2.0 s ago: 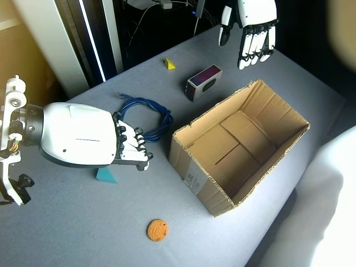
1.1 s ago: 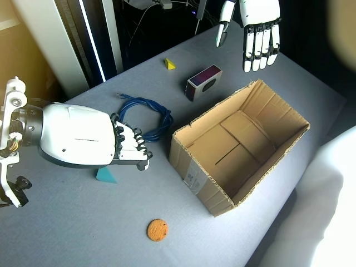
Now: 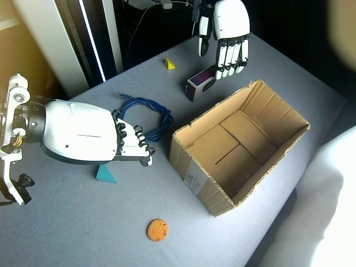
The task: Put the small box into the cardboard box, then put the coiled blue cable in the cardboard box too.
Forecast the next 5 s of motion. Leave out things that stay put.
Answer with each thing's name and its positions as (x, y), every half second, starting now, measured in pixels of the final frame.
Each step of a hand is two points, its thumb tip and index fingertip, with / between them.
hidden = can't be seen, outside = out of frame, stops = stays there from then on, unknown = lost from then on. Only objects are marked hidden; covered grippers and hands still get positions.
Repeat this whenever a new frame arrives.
small white and purple box: (204, 83) (203, 83) (201, 83) (200, 83) (199, 82) (195, 78) (193, 76) (189, 71) (194, 73) (206, 67) (217, 62)
left robot hand: (102, 128)/(146, 164) (102, 128)/(146, 164) (103, 128)/(146, 164) (103, 127)/(146, 164) (102, 127)/(145, 164) (102, 127)/(145, 165) (102, 127)/(145, 164) (102, 127)/(145, 164) (102, 123)/(146, 160) (104, 116)/(150, 144) (109, 110)/(157, 124)
right robot hand: (201, 55)/(218, 78) (198, 57)/(216, 80) (195, 60)/(214, 83) (191, 62)/(211, 85) (185, 65)/(205, 88) (181, 67)/(201, 90) (179, 68)/(198, 90) (184, 66)/(196, 82) (190, 66)/(196, 81) (203, 59)/(210, 75) (212, 53)/(222, 68)

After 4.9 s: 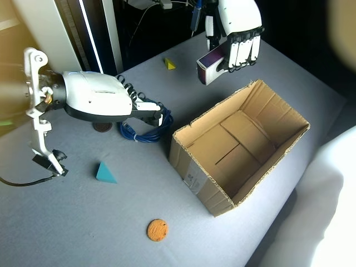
small white and purple box: (216, 63) (222, 57) (225, 60) (228, 62) (231, 65) (255, 60) (278, 56) (286, 60) (293, 60) (288, 65) (275, 77)
right robot hand: (211, 54)/(220, 69) (217, 47)/(229, 63) (221, 50)/(231, 66) (225, 53)/(234, 69) (229, 56)/(236, 72) (250, 52)/(260, 68) (271, 49)/(284, 63) (279, 52)/(292, 66) (287, 51)/(300, 65) (282, 55)/(294, 70) (271, 66)/(280, 83)

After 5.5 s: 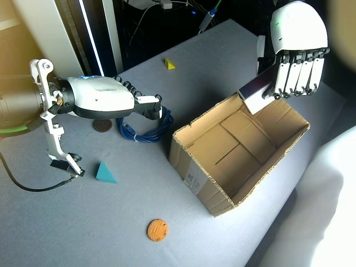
small white and purple box: (263, 89) (256, 95) (257, 101) (248, 130) stops
coiled blue cable: (145, 119) (145, 119) (145, 119) (145, 119) (145, 119) (145, 119) (147, 119) (148, 120) (147, 122) (153, 113) (171, 86)
left robot hand: (106, 111)/(155, 117) (105, 111)/(154, 118) (103, 116)/(154, 117) (107, 119)/(154, 115) (107, 128)/(148, 118) (115, 136)/(151, 129) (117, 134)/(151, 130) (119, 133)/(150, 131) (118, 135)/(147, 134) (124, 127)/(151, 128) (139, 103)/(168, 103)
right robot hand: (260, 78)/(266, 96) (256, 82)/(260, 101) (255, 83)/(264, 115) (251, 90)/(270, 119) (271, 82)/(293, 107) (281, 68)/(305, 91) (268, 60)/(287, 82) (255, 51)/(270, 73) (238, 47)/(249, 69) (228, 46)/(236, 70) (229, 47)/(238, 70)

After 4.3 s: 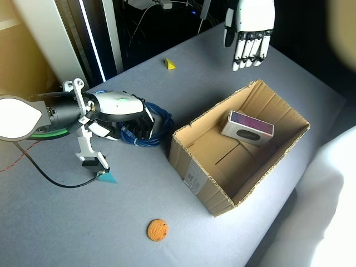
coiled blue cable: (146, 123) (164, 97) (182, 71) (206, 73) (231, 82) (246, 109) (256, 127) (255, 130) (249, 130) (235, 129) (230, 128)
open cardboard box: (238, 147) (238, 147) (238, 147) (238, 147) (238, 147) (238, 147) (238, 147) (238, 147) (236, 146) (231, 142) (229, 141)
left robot hand: (117, 137)/(144, 137) (133, 113)/(161, 113) (149, 89)/(178, 89) (169, 90)/(199, 92) (190, 98)/(221, 102) (203, 120)/(234, 131) (213, 135)/(243, 150) (214, 139)/(247, 153) (214, 139)/(250, 149) (214, 125)/(259, 127) (211, 114)/(264, 110)
right robot hand: (227, 46)/(235, 70) (228, 47)/(237, 70) (230, 47)/(239, 71) (226, 48)/(236, 70) (221, 49)/(231, 68) (227, 48)/(237, 71) (215, 43)/(217, 66) (210, 38)/(209, 61) (209, 35)/(208, 59) stops

